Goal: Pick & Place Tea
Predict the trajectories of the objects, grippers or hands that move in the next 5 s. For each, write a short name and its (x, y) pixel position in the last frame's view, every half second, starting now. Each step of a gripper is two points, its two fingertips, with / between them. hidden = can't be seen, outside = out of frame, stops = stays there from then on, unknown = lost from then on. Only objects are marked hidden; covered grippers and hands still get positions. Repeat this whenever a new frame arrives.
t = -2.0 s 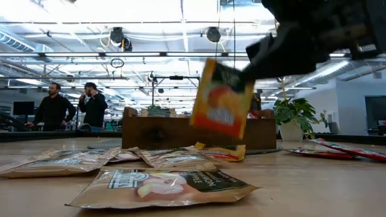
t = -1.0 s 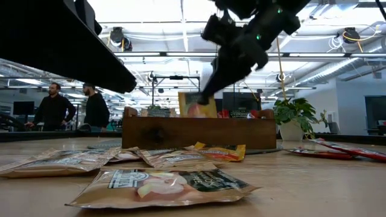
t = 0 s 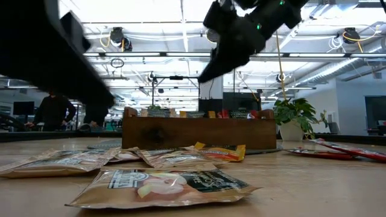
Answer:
brown tea packet: (60, 163) (60, 163) (65, 162) (85, 157) (101, 157) (106, 157) (113, 156) (125, 156) (142, 156) (147, 159) (143, 146)
yellow tea packet: (220, 153) (220, 153) (220, 153) (220, 153) (220, 153) (220, 153) (221, 152) (226, 151) (229, 151) (233, 151) (234, 153)
brown cinnamon apple tea packet: (164, 187) (164, 187) (164, 187) (164, 187) (164, 187) (164, 187) (164, 187) (164, 187) (164, 187) (163, 186) (154, 168)
brown tea packet: (178, 159) (178, 159) (178, 159) (178, 159) (178, 159) (179, 159) (181, 159) (184, 156) (195, 157) (195, 159) (191, 160)
left gripper: (109, 105)/(112, 100) (64, 129)/(71, 124) (29, 153)/(39, 148) (35, 172)/(47, 164) (55, 171)/(66, 163) (61, 171)/(72, 163) (68, 170)/(79, 162) (80, 170)/(90, 163) (96, 170)/(106, 163) (98, 171)/(108, 163) (60, 171)/(74, 162)
right gripper: (199, 81)/(204, 79) (175, 95)/(189, 94) (154, 106)/(181, 108) (150, 112)/(194, 119) (154, 137)/(196, 139) (149, 134)/(174, 134) (166, 147)/(201, 141) (154, 138)/(195, 145) (157, 144)/(188, 151) (168, 150)/(184, 154) (163, 137)/(170, 139)

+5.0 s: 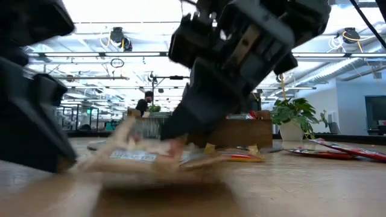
brown tea packet: (143, 146) (153, 52) (160, 53) (162, 104) (160, 112) (160, 115) (160, 127) stops
brown cinnamon apple tea packet: (154, 168) (184, 195) stops
left gripper: (60, 171)/(74, 162) (53, 141)/(65, 134) (59, 139)/(70, 133) (52, 140)/(64, 134) (50, 142)/(62, 135) (51, 142)/(63, 135) (53, 142)/(64, 135) (62, 141)/(72, 135) (186, 61)/(125, 73) (259, 19)/(176, 46) (286, 0)/(204, 36)
right gripper: (163, 137)/(170, 139) (174, 43)/(178, 40) (169, 46)/(172, 43) (169, 98)/(172, 95) (167, 106)/(170, 104) (167, 107)/(169, 104) (169, 107)/(168, 102) outside outside outside outside

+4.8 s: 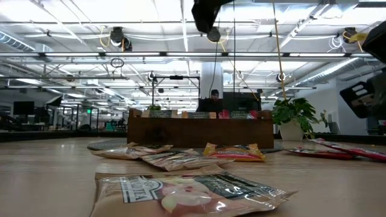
red tea packet: (353, 151) (353, 151) (353, 153) (351, 159) (350, 162) (352, 163) (345, 165) (341, 165) (344, 162) stops
left gripper: (283, 0)/(205, 31) (291, 0)/(202, 44) (311, 31)/(202, 80) (330, 82)/(203, 117) (329, 114)/(217, 131) (319, 146)/(257, 146) (314, 151)/(283, 149) (312, 153)/(300, 151) (311, 163)/(310, 158) (309, 167)/(314, 161) (309, 167)/(314, 161)
right gripper: outside outside (356, 148)/(347, 127) (358, 153)/(343, 129) (369, 158)/(343, 129) (383, 160)/(348, 129) (385, 160)/(344, 129) (381, 148)/(340, 119) (369, 120)/(336, 95) (357, 133)/(336, 107) (357, 149)/(335, 130)

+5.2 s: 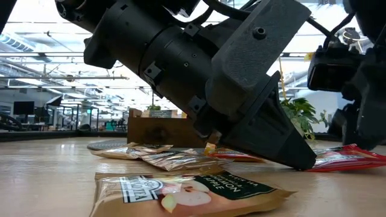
red tea packet: (346, 160) (346, 160) (347, 160) (343, 157) (356, 153) (356, 157) (324, 103) (292, 49) (257, 74) (242, 106) (242, 117)
left gripper: (309, 167)/(314, 161) (310, 167)/(315, 161) (312, 168)/(316, 161) (305, 165)/(310, 159) (326, 164)/(331, 158) (323, 166)/(328, 160) (274, 164)/(280, 159) (226, 162)/(232, 157) (193, 166)/(201, 160) (175, 170)/(186, 162) (167, 172)/(179, 163)
right gripper: (359, 149)/(334, 136) (358, 148)/(333, 137) (357, 148)/(332, 138) (356, 148)/(332, 139) (341, 140)/(327, 136) (337, 143)/(327, 140) (318, 87)/(314, 84) (299, 32)/(301, 29) (266, 55)/(269, 52) (248, 89)/(251, 87) (247, 100)/(250, 98)

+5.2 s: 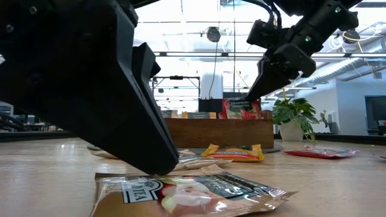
yellow tea packet: (233, 153) (233, 153) (233, 153) (233, 153) (233, 153) (233, 153) (233, 153) (233, 153) (233, 153) (237, 152) (251, 150)
left gripper: (164, 174)/(176, 164) (142, 152)/(156, 142) (74, 25)/(81, 18) (117, 42)/(123, 37) (124, 46)/(129, 42) (138, 49)/(144, 44) (203, 66)/(208, 61) (236, 109)/(242, 105) (222, 135)/(228, 132) (213, 153)/(218, 150) (226, 158)/(231, 154)
right gripper: (247, 101)/(250, 98) (256, 102)/(259, 99) (259, 69)/(262, 67) (320, 68)/(312, 47) (330, 81)/(322, 56) (332, 82)/(325, 56) (312, 59)/(307, 29) (280, 77)/(271, 47) (268, 106)/(264, 77) (264, 126)/(264, 96) (263, 119)/(265, 91)

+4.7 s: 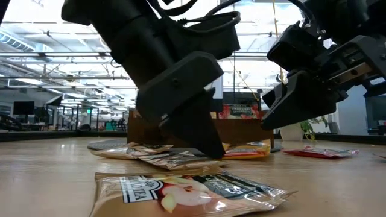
yellow tea packet: (244, 151) (256, 150) (256, 150) (257, 150) (261, 151) (264, 151) (266, 147) (249, 98) (221, 69) (200, 89) (199, 106)
left gripper: (218, 157)/(223, 154) (232, 158)/(237, 154) (232, 158)/(237, 154) (233, 158)/(238, 154) (236, 158)/(242, 154) (238, 158)/(243, 155) (238, 159)/(243, 155) (196, 106)/(201, 102) (138, 75)/(143, 70) (100, 87)/(107, 82) (104, 87)/(111, 82)
right gripper: (264, 128)/(264, 96) (263, 113)/(265, 88) (275, 114)/(280, 90) (277, 125)/(314, 120) (274, 141)/(311, 138) (263, 144)/(300, 145) (263, 143)/(286, 145) (249, 88)/(261, 88) (224, 57)/(230, 57) (201, 77)/(208, 80) (199, 95)/(206, 98)

